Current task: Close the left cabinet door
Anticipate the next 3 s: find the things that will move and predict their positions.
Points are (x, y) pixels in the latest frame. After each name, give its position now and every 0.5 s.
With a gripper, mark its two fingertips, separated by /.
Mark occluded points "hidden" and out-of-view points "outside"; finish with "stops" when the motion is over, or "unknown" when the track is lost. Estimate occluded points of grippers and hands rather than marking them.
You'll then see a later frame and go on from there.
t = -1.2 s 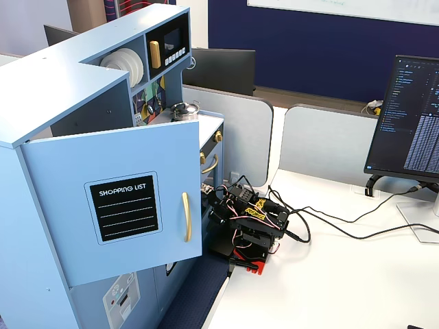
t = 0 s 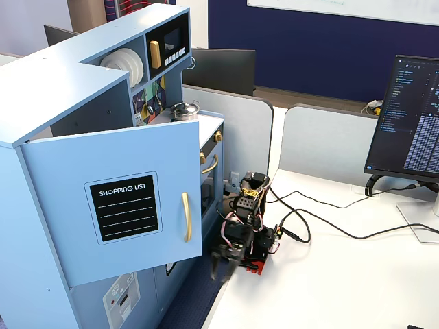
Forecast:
blue cabinet door with shopping list: (121, 200) (121, 200) (121, 200) (106, 186) (93, 177) (89, 177) (89, 177)
black robot gripper: (213, 279)/(223, 282) (211, 288)/(221, 291) (191, 289)/(202, 294) (155, 248)/(161, 255) (129, 217)/(132, 225) (147, 213)/(150, 220) (185, 218)/(188, 223)

